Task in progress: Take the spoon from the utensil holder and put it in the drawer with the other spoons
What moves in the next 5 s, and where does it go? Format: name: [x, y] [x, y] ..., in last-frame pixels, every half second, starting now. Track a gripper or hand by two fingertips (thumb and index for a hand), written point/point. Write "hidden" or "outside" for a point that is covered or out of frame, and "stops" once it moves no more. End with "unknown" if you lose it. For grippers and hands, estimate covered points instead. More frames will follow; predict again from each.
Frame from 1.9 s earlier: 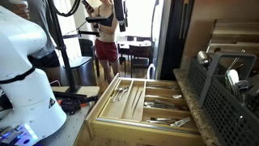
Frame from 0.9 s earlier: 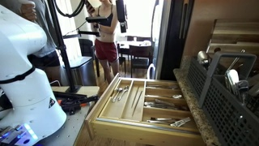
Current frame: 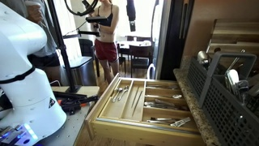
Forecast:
robot gripper: [133, 31]/[132, 28] [141, 32]/[137, 29] [149, 31]/[144, 30] [161, 30]/[155, 29] [167, 33]/[159, 32] [167, 37]/[159, 35] [167, 39]/[159, 38] [171, 39]/[162, 39] [178, 39]/[167, 39] [181, 37]/[170, 37] [182, 38]/[170, 37]
human hand on the left: [36, 6]/[40, 12] [40, 6]/[44, 12] [45, 7]/[49, 12] [47, 9]/[51, 13] [48, 11]/[52, 15] [48, 14]/[53, 17] [50, 15]/[55, 17] [56, 13]/[61, 15] [56, 10]/[61, 11] [47, 10]/[52, 13] [41, 11]/[46, 13]
human hand on the right: [92, 8]/[87, 6] [92, 8]/[87, 6] [92, 8]/[87, 6] [91, 8]/[86, 6] [92, 12]/[87, 11] [92, 14]/[87, 14] [92, 14]/[87, 14] [92, 12]/[87, 12] [93, 9]/[88, 8] stops

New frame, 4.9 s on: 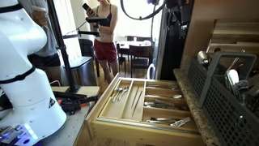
robot gripper: [182, 37]/[170, 36] [181, 41]/[169, 41] [185, 45]/[173, 44] [190, 49]/[178, 48] [194, 52]/[182, 50] [199, 54]/[186, 52] [204, 56]/[190, 53] [207, 58]/[193, 55] [209, 59]/[198, 56] [207, 59]/[202, 57] [208, 58]/[204, 57]
human hand on the left: [40, 10]/[46, 13] [43, 13]/[48, 15] [45, 14]/[50, 17] [46, 16]/[51, 18] [48, 17]/[53, 20] [49, 19]/[54, 21] [52, 20]/[57, 22] [57, 20]/[62, 22] [56, 20]/[61, 22] [54, 19]/[59, 21] [51, 17]/[56, 19]

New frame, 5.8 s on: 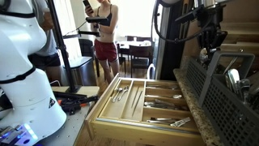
large silver spoon: [204, 63] [205, 58] [205, 53] [203, 47] [200, 41] [197, 35] [192, 32] [186, 32] [180, 33] [174, 35] [169, 38]
robot gripper: [209, 57]/[206, 56] [210, 50]/[206, 49] [209, 45]/[205, 44] [206, 38]/[203, 36] [203, 31]/[200, 30] [199, 25]/[196, 24] [194, 22]/[191, 22] [188, 22]/[185, 21] [183, 24]/[179, 23] [177, 25]/[174, 24] [173, 28]/[169, 27]
human hand on the left: [47, 13]/[52, 16] [45, 10]/[50, 13] [43, 6]/[48, 9] [41, 4]/[46, 7] [39, 2]/[44, 5] [36, 1]/[41, 4] [36, 0]/[41, 3] [36, 0]/[41, 3] [38, 1]/[43, 4] [40, 3]/[45, 6] [42, 5]/[48, 9]

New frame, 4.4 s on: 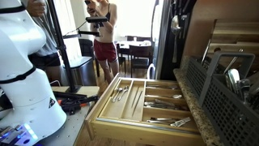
large silver spoon: [175, 35] [170, 37] [168, 42] [166, 46] [164, 50] [162, 55] [162, 59] [163, 63] [162, 66] [162, 68] [161, 69]
robot gripper: [178, 25]/[175, 24] [173, 27]/[170, 26] [171, 32]/[168, 32] [170, 37]/[167, 36] [169, 41]/[166, 40] [168, 46]/[166, 45] [168, 50]/[166, 49] [169, 54]/[167, 53] [169, 59]/[167, 57] [168, 61]/[167, 60] [168, 62]/[166, 61]
human hand on the left: [39, 2]/[45, 5] [42, 5]/[47, 8] [44, 8]/[49, 11] [45, 10]/[50, 14] [46, 12]/[51, 16] [47, 15]/[52, 18] [50, 17]/[56, 20] [55, 19]/[60, 22] [56, 21]/[62, 24] [56, 22]/[62, 25] [56, 24]/[62, 26]

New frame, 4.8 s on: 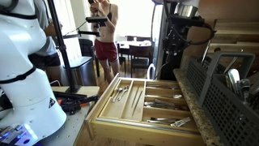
large silver spoon: [161, 69] [160, 69] [160, 70] [159, 73] [158, 75] [158, 77] [159, 79] [160, 79] [161, 79] [160, 80] [158, 83]
robot gripper: [168, 62]/[166, 60] [167, 62]/[166, 61] [167, 63]/[165, 62] [167, 66]/[165, 65] [166, 70]/[165, 68] [167, 72]/[165, 71] [167, 73]/[166, 72] [169, 74]/[167, 73] stops
human hand on the left: [56, 23]/[62, 26] [56, 24]/[62, 27] [56, 25]/[62, 28] [58, 27]/[63, 30] [60, 29]/[65, 32] [61, 31]/[66, 34] [61, 32]/[66, 36] [62, 33]/[67, 38] stops

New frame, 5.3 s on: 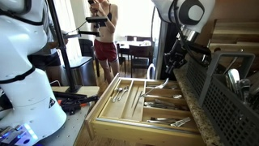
large silver spoon: [156, 87] [150, 89] [144, 91] stops
robot gripper: [170, 74]/[166, 72] [170, 74]/[166, 72] [171, 74]/[165, 72] [174, 73]/[163, 69] [177, 72]/[162, 64] [179, 71]/[163, 61] [177, 69]/[161, 60] [174, 67]/[158, 59] [170, 65]/[155, 58] [168, 65]/[152, 58] [164, 67]/[149, 60]
human hand on the left: [62, 34]/[67, 39] [61, 31]/[65, 35] [59, 29]/[64, 31] [51, 24]/[56, 27] [48, 22]/[54, 25] [48, 21]/[53, 24] [46, 19]/[51, 22] [45, 18]/[50, 21] [43, 17]/[48, 20] [41, 18]/[45, 21] [39, 18]/[43, 21]
human hand on the right: [95, 4]/[90, 4] [94, 4]/[89, 4] [93, 4]/[89, 4] [96, 4]/[92, 4] [99, 5]/[96, 6] stops

